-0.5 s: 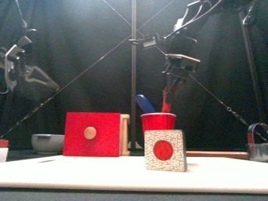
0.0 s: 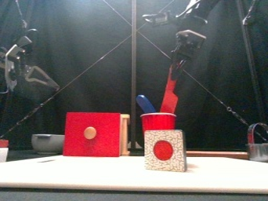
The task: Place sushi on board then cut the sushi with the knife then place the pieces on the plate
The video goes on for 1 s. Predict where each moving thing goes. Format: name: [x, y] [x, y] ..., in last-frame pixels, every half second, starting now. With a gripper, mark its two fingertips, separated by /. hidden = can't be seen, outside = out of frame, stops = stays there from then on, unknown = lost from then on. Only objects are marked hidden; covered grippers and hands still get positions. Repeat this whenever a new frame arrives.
red plastic knife: [169, 97] [163, 52] [157, 72]
left gripper: [59, 87]/[57, 90] [71, 65]/[69, 68] [104, 44]/[110, 62]
right gripper: [174, 80]/[171, 76] [189, 34]/[187, 31] [185, 53]/[188, 55]

